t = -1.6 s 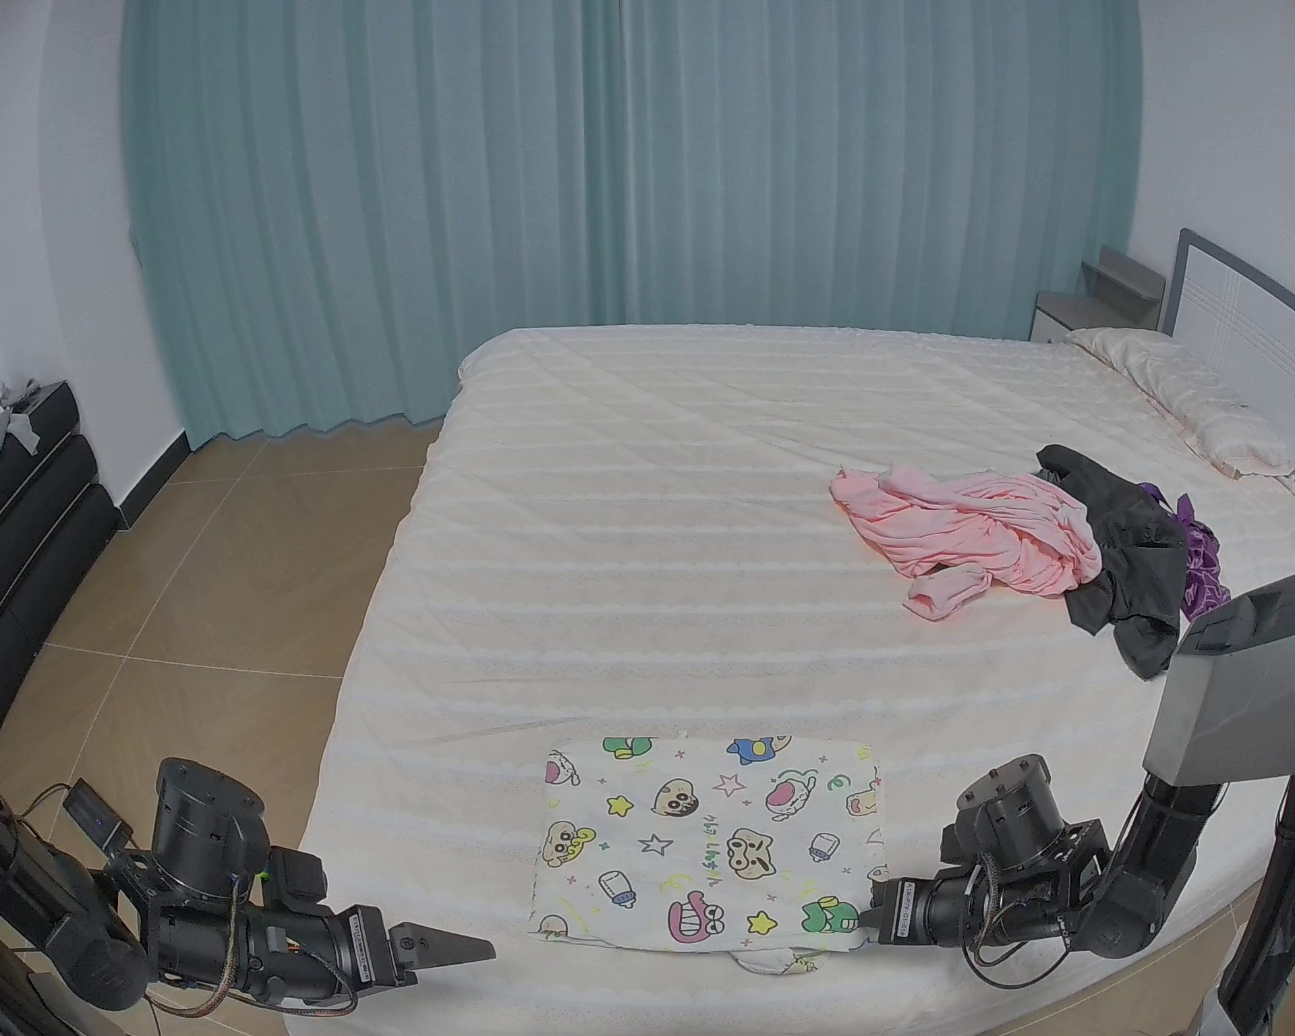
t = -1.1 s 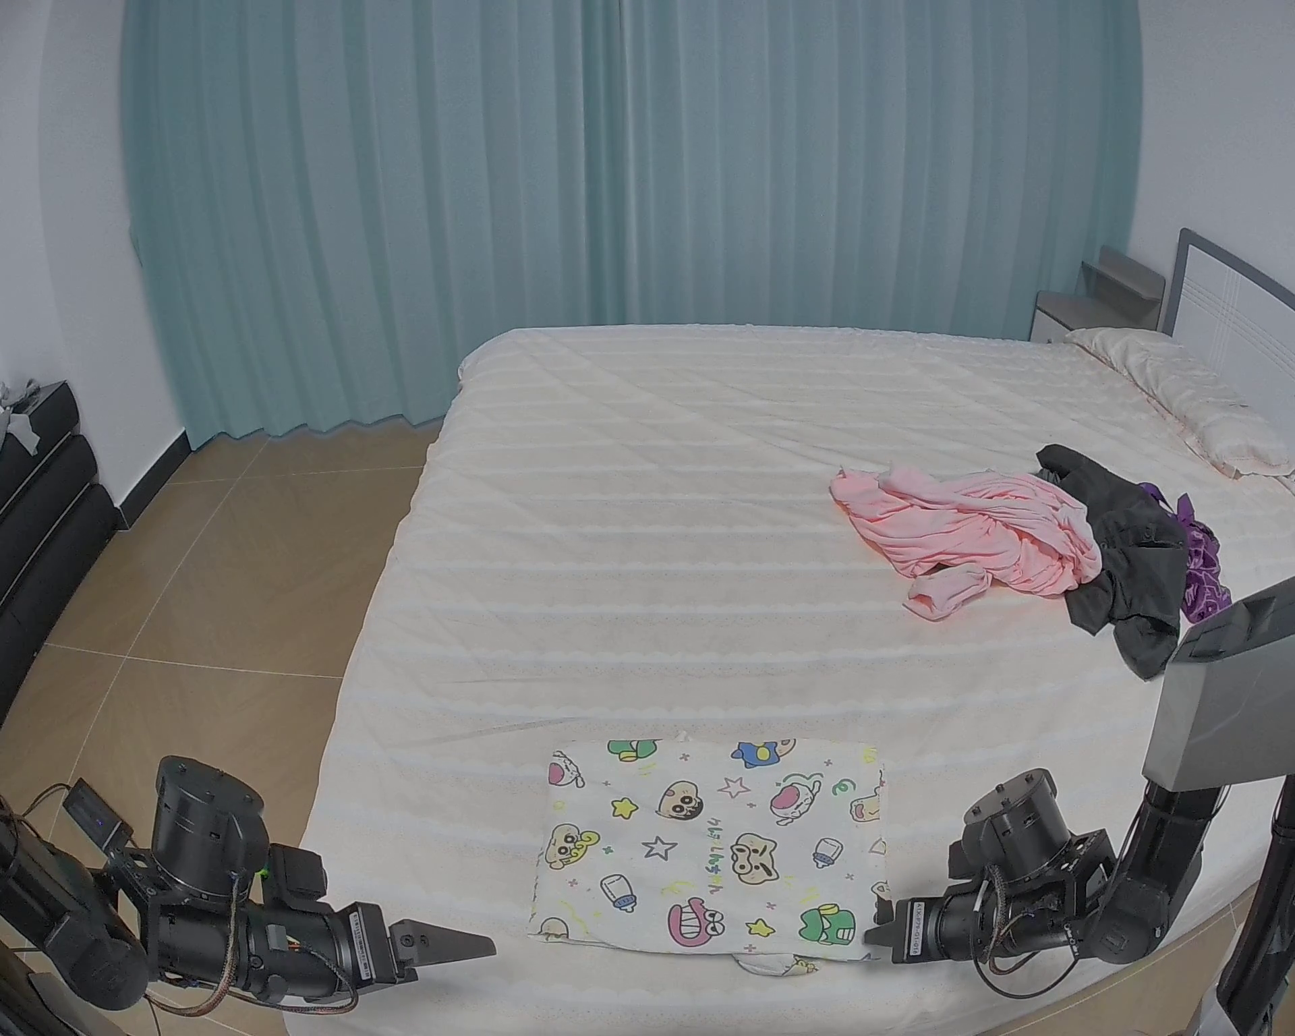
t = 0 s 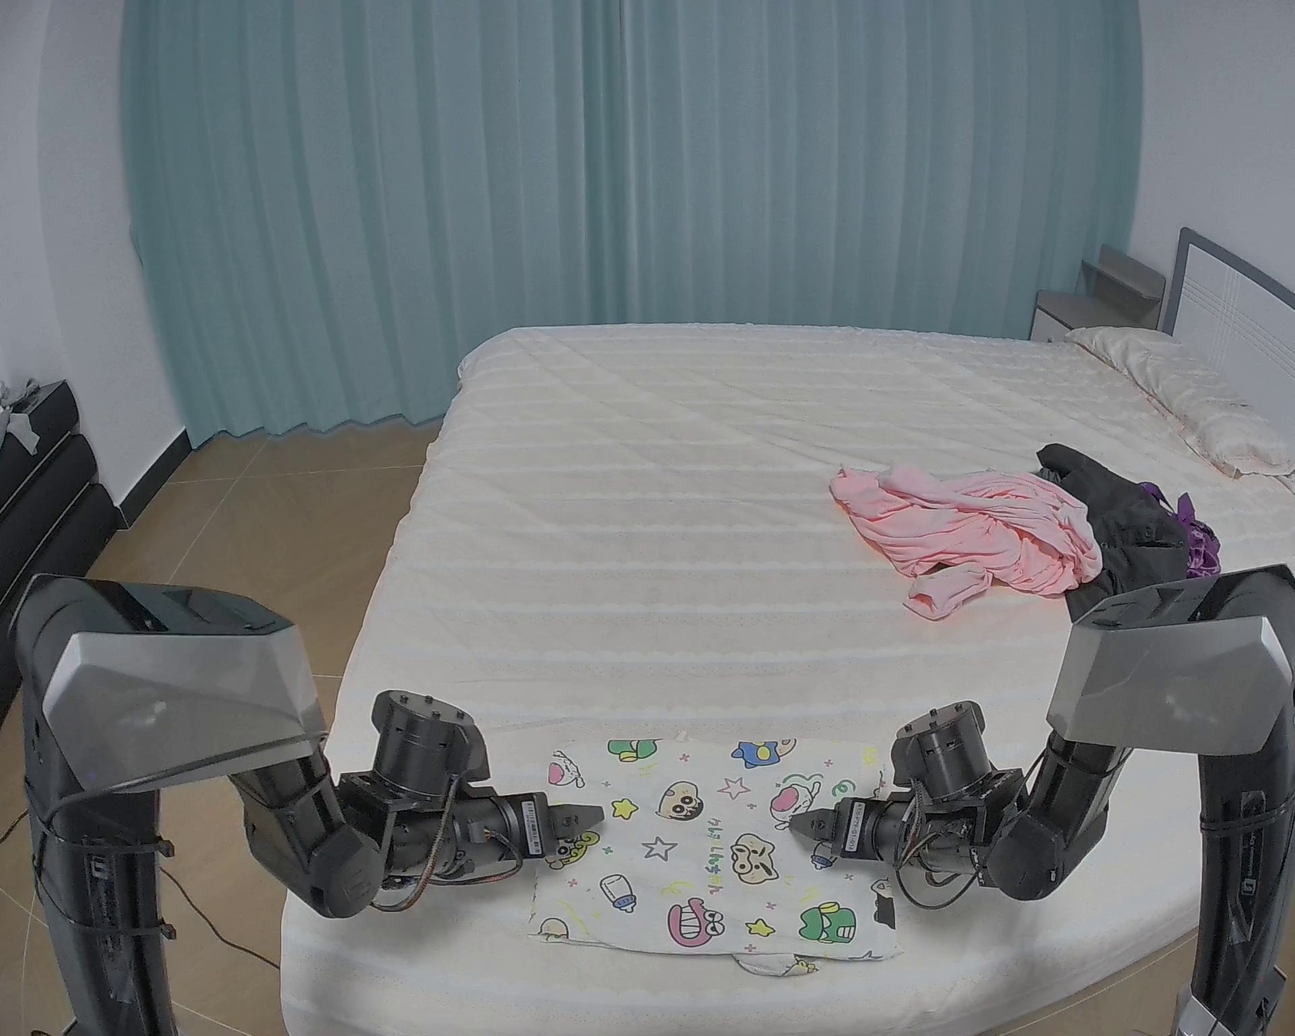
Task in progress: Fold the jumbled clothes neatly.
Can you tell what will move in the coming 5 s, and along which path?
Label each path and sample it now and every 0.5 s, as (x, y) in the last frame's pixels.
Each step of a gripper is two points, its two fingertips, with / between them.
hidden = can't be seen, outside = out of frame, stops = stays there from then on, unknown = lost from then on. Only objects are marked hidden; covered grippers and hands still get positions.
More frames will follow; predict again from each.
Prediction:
robot's left gripper: (514, 822)/(599, 814) (551, 828)/(637, 822) (594, 830)/(599, 830) (594, 829)/(600, 828) (604, 844)/(610, 843) (604, 846)/(610, 845) (601, 839)/(607, 838) (612, 834)/(618, 833) (615, 829)/(621, 827) stops
robot's right gripper: (797, 818)/(879, 827) (774, 827)/(856, 834) (805, 829)/(811, 829) (815, 821)/(819, 823) (821, 835)/(825, 836) (823, 834)/(828, 836) (824, 829)/(828, 831) (826, 824)/(830, 826) (827, 817)/(831, 819) (832, 813)/(836, 816) (836, 806)/(840, 808)

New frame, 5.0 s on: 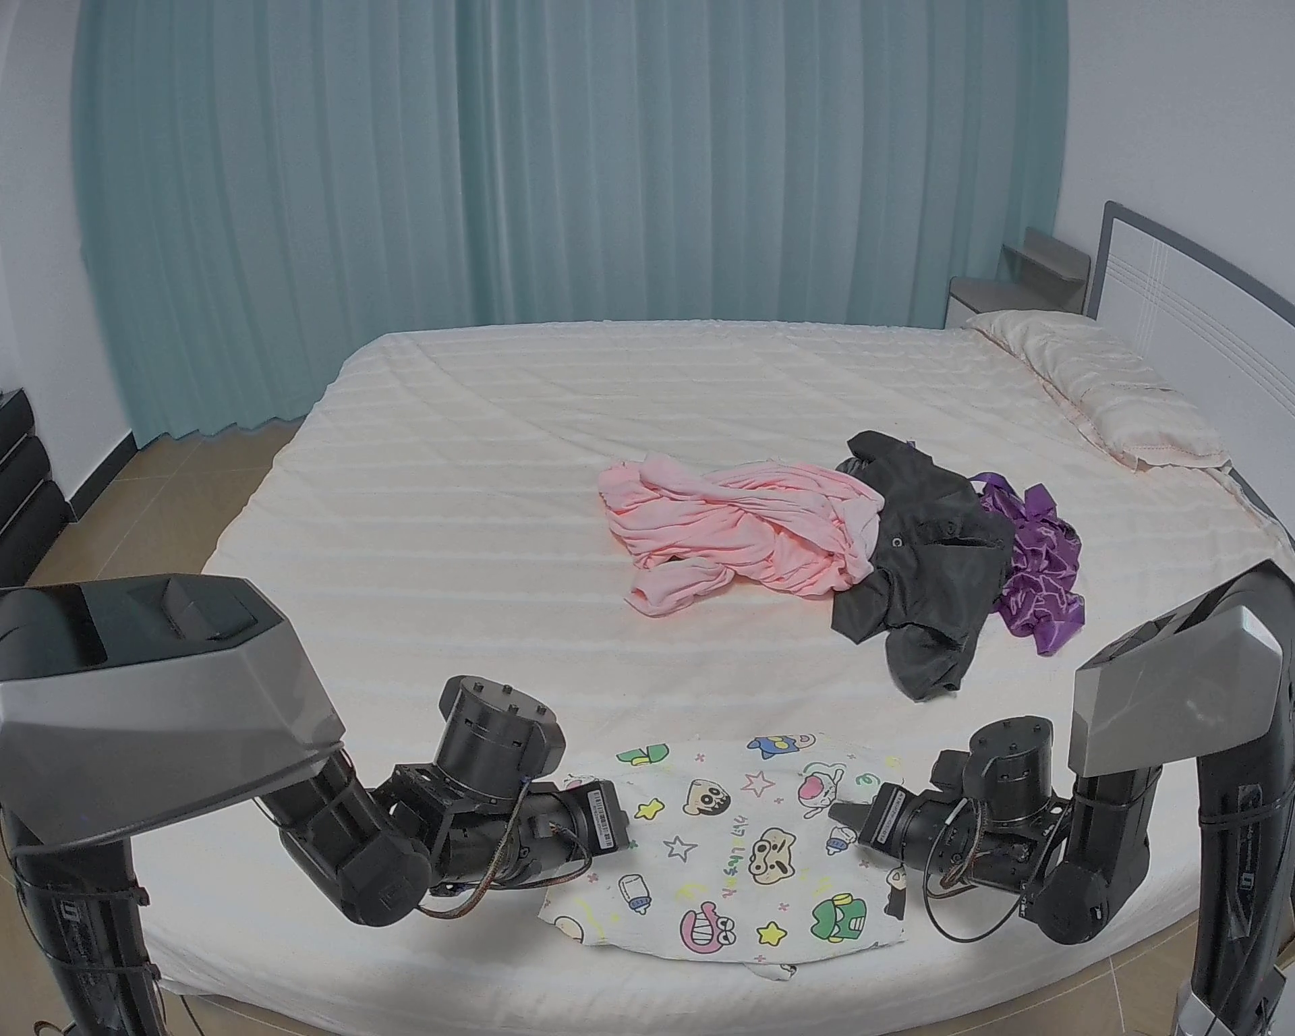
robot's left gripper: (615, 820)/(621, 819) (609, 819)/(614, 818) (560, 834)/(620, 820) (489, 848)/(574, 820) (488, 845)/(570, 814) (513, 785)/(592, 736) (571, 797)/(651, 743) (574, 852)/(662, 814) (544, 832)/(632, 788) (530, 815)/(616, 768) (512, 801)/(595, 751)
robot's right gripper: (836, 806)/(840, 808) (836, 806)/(840, 808) (808, 802)/(858, 825) (832, 872)/(900, 876) (881, 921)/(886, 920) (893, 940)/(896, 939) (858, 927)/(926, 908) (858, 799)/(919, 808) (837, 756)/(888, 771) (875, 738)/(878, 739) (873, 727)/(918, 747)

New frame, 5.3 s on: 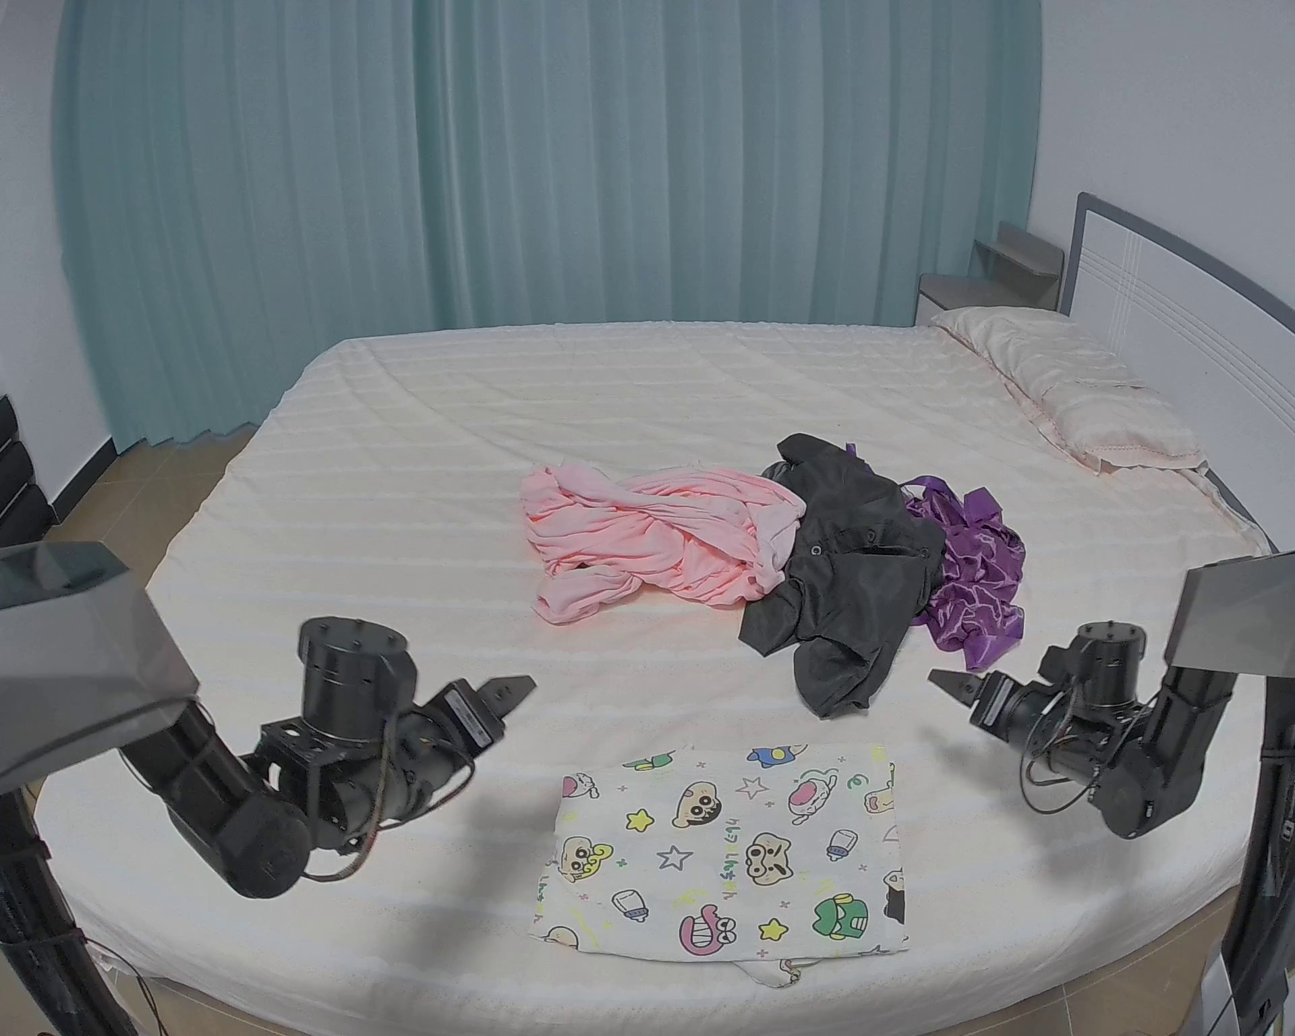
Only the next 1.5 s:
robot's left gripper: (441, 741)/(515, 680) (211, 638)/(268, 559) (49, 687)/(96, 625) outside/(33, 776)
robot's right gripper: (941, 670)/(995, 704) (1100, 591)/(1142, 636) (1190, 689)/(1231, 711) (1186, 888)/(1249, 864)

